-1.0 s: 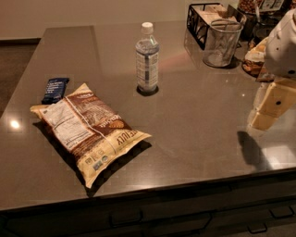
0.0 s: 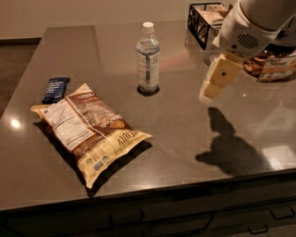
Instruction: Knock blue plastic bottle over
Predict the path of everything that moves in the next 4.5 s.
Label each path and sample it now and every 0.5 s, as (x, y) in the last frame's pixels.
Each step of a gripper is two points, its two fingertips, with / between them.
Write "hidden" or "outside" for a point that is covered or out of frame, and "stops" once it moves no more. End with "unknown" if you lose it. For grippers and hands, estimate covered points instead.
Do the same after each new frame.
clear plastic bottle with blue label: (148, 60) (148, 60) (148, 60) (146, 59) (144, 57) (144, 51) (145, 54) (145, 64) (142, 73) (141, 80)
robot gripper: (204, 100)/(216, 43) (174, 85)/(197, 36) (145, 69)/(178, 29) (139, 63)/(165, 33) (132, 56)/(152, 37) (129, 49)/(144, 36) (129, 53)/(144, 40) (128, 66)/(141, 52) (124, 77)/(136, 62) (121, 88)/(130, 73)

